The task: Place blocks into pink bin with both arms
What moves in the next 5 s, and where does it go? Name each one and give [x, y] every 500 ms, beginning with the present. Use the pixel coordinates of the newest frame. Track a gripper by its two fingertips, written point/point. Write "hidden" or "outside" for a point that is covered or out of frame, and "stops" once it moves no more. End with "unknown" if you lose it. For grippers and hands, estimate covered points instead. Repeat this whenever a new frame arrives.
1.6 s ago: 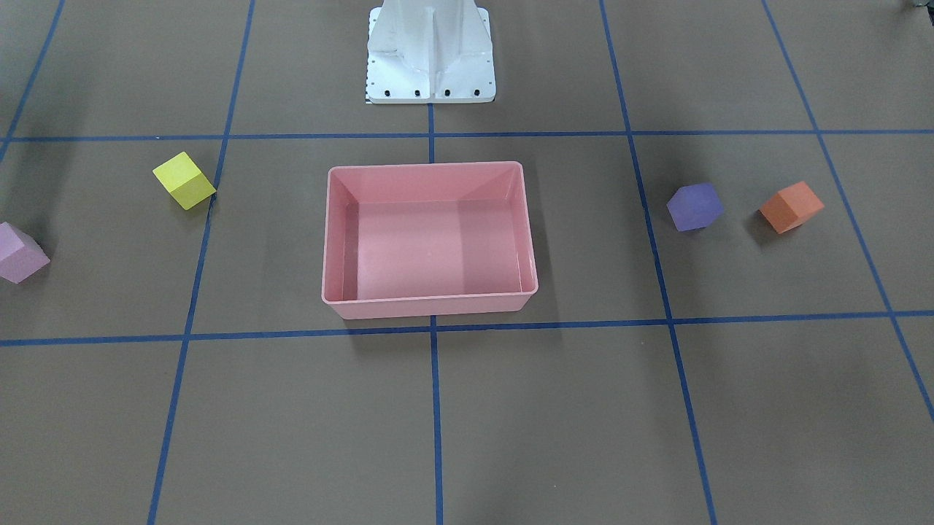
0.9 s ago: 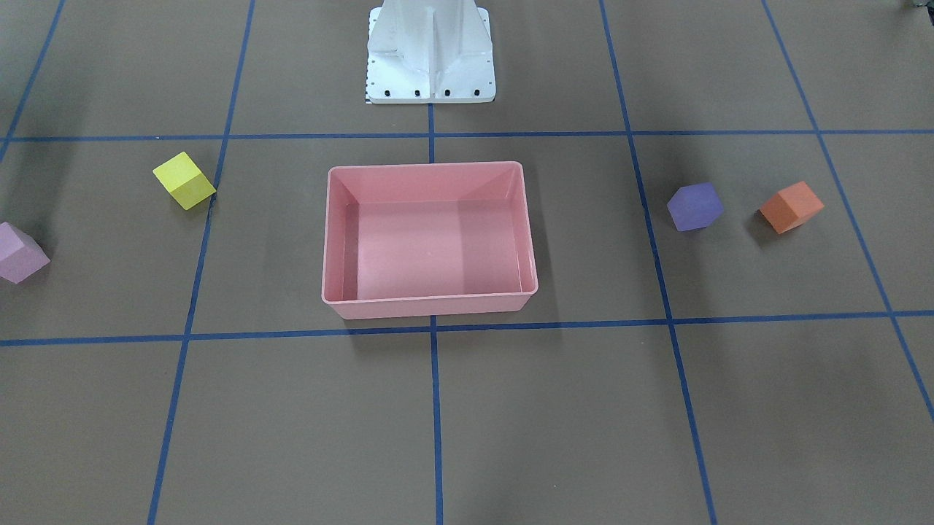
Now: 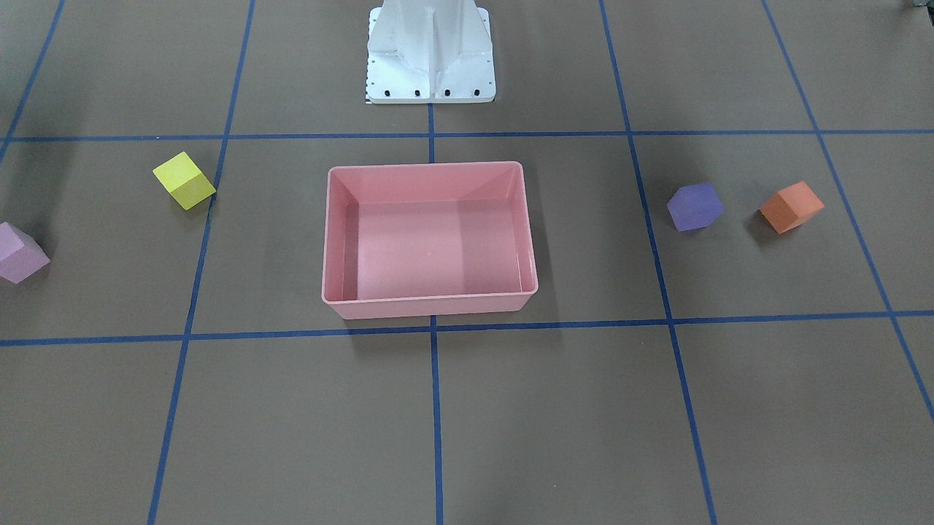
purple block: [695, 207] [695, 207] [695, 207] [695, 207] [695, 207] [695, 206] [695, 199] [695, 193] [659, 179] [596, 161] [539, 147]
robot's left gripper: outside [894, 214]/[842, 215] [757, 192]/[714, 202] [725, 186]/[682, 196] [721, 188]/[678, 199] [718, 198]/[676, 209] [708, 203]/[685, 210] [712, 191]/[688, 197] [703, 181]/[679, 187] [647, 165]/[620, 173] [537, 133]/[508, 143]
robot's right gripper: outside outside outside outside outside outside outside outside outside [58, 196]/[4, 217] [155, 204]/[99, 227]

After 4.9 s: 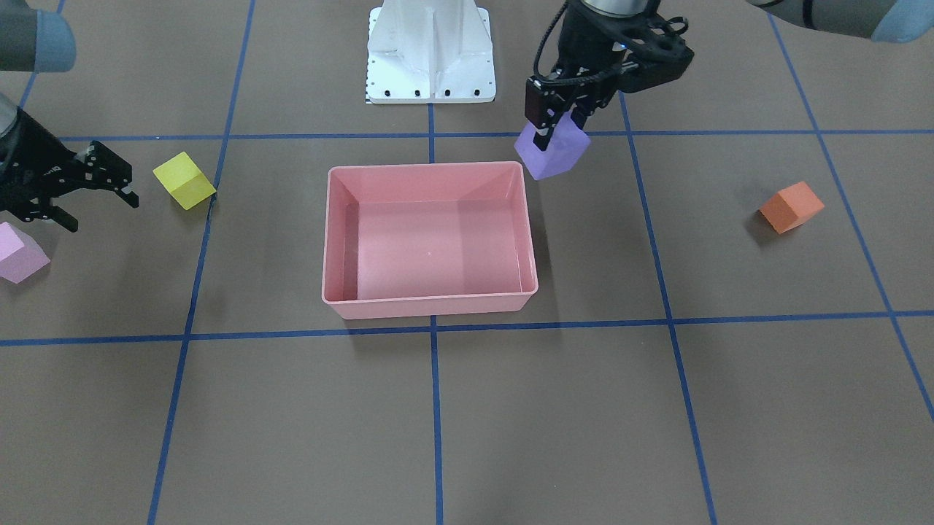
purple block: [552, 147] [507, 146] [463, 144] [437, 143] [433, 143] [430, 143] [417, 180] [398, 237] [397, 253] [397, 262] [397, 262]
yellow block: [184, 179] [184, 179] [184, 179] [184, 179] [184, 179] [184, 179] [182, 182] [181, 185] [195, 174] [249, 171] [360, 191]
robot's left gripper: [572, 141]/[543, 151] [482, 130]/[453, 140] [460, 133]/[431, 143] [452, 140]/[424, 150] [452, 141]/[424, 150] [450, 139]/[421, 148] [442, 144]/[413, 153] [451, 140]/[399, 153] [483, 159]/[428, 172] [619, 190]/[561, 195] [754, 203]/[692, 203]
robot's right gripper: [133, 206]/[76, 228] [201, 195]/[149, 219] [214, 188]/[165, 212] [203, 185]/[154, 207] [208, 178]/[160, 200] [204, 174]/[157, 195] [202, 175]/[160, 194] [193, 179]/[164, 192] [185, 166]/[156, 183] [264, 165]/[232, 179] [382, 185]/[346, 193]

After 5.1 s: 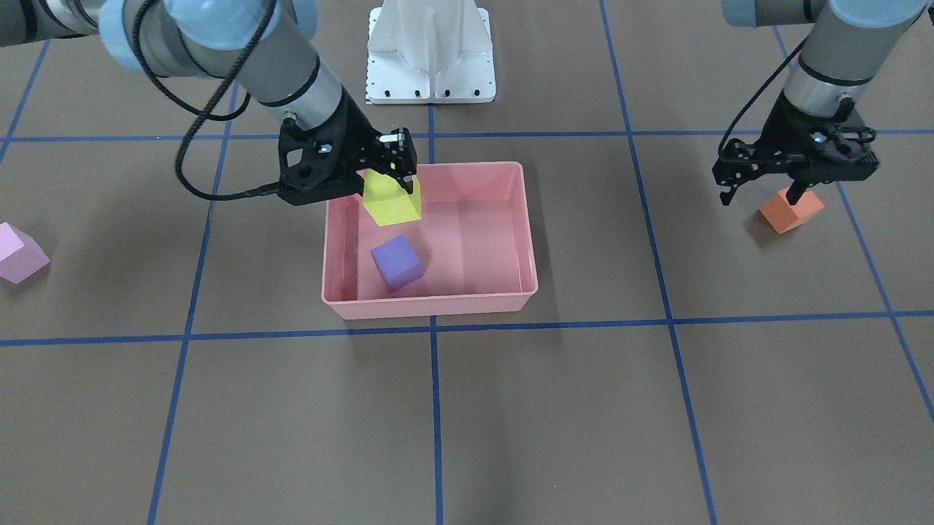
yellow block: [391, 197] [426, 208] [460, 219] [468, 222] [470, 233] [476, 252] stops
orange block: [791, 207] [791, 207] [791, 207] [791, 207] [791, 207] [791, 207] [791, 207] [787, 206] [758, 202] [729, 197] [658, 195]
robot's left gripper: [785, 202]/[724, 203] [856, 192]/[797, 196] [874, 203]/[825, 212] [864, 201]/[822, 217] [831, 202]/[792, 219] [825, 198]/[785, 215] [821, 198]/[781, 214] [810, 203]/[783, 213] [810, 187]/[784, 196] [773, 189]/[746, 202] [667, 185]/[638, 202]
robot's right gripper: [408, 192]/[372, 199] [470, 208]/[433, 213] [488, 217]/[452, 221] [487, 217]/[452, 222] [486, 218]/[449, 222] [492, 215]/[436, 221] [489, 215]/[434, 221] [488, 215]/[432, 220] [426, 216]/[367, 221] [287, 237]/[225, 246] [148, 242]/[80, 260]

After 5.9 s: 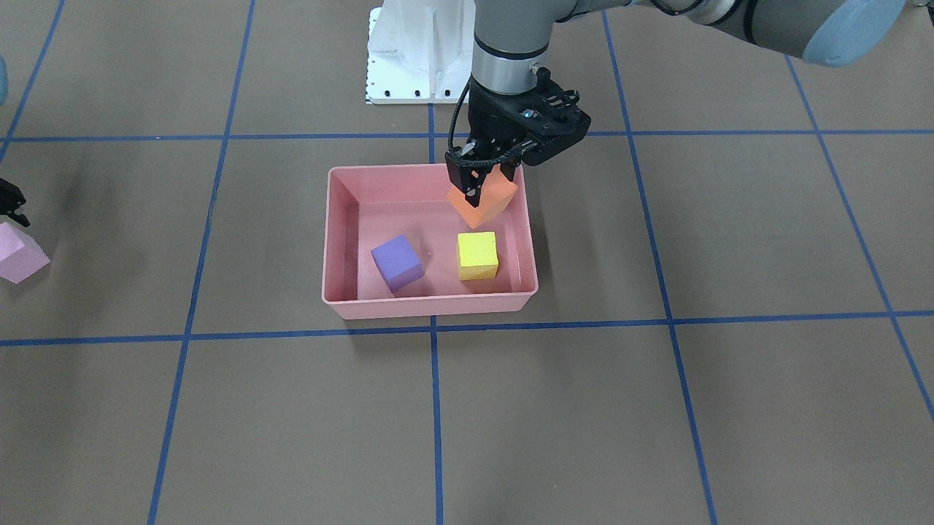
orange block: [483, 195] [476, 193] [470, 191] [464, 190] [463, 190] [463, 191] [449, 202] [433, 214] stops
light pink block: [19, 252] [19, 252] [19, 252] [19, 252] [20, 253] [20, 254] [20, 254] [20, 255] [144, 233] [287, 208] [360, 201]
robot's left gripper: [504, 188]/[474, 205] [486, 185]/[458, 202] [483, 183]/[454, 199] [484, 185]/[456, 201] [484, 185]/[455, 201] [483, 187]/[454, 203] [483, 181]/[443, 199] [500, 159]/[447, 175] [609, 182]/[548, 193] [807, 213]/[735, 211] [886, 231]/[815, 224]
robot's right gripper: [24, 224]/outside [13, 237]/outside [12, 240]/outside [16, 237]/outside [25, 233]/outside [38, 237]/outside [38, 250]/[7, 270] [29, 246]/outside [111, 230]/[75, 246] [317, 207]/[281, 215] [393, 192]/[358, 198]

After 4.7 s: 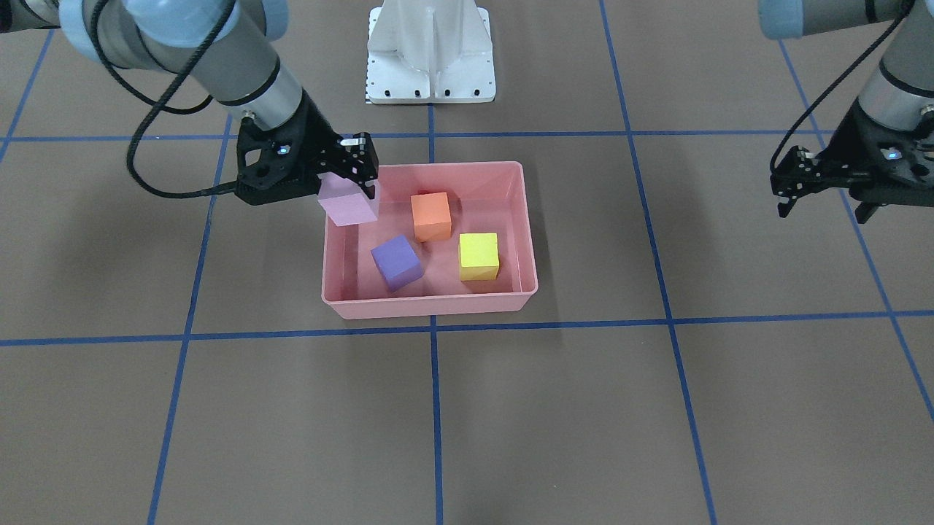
light pink block: [349, 197] [368, 204] stops
robot's left gripper: [856, 220]/[784, 214] [894, 232]/[823, 225] [901, 234]/[831, 228] outside/[903, 229] outside outside outside outside stops
robot's right gripper: [371, 198]/[335, 205] [393, 192]/[358, 198] [392, 189]/[336, 197] [291, 198]/[224, 202] [66, 218]/outside outside outside outside outside outside outside

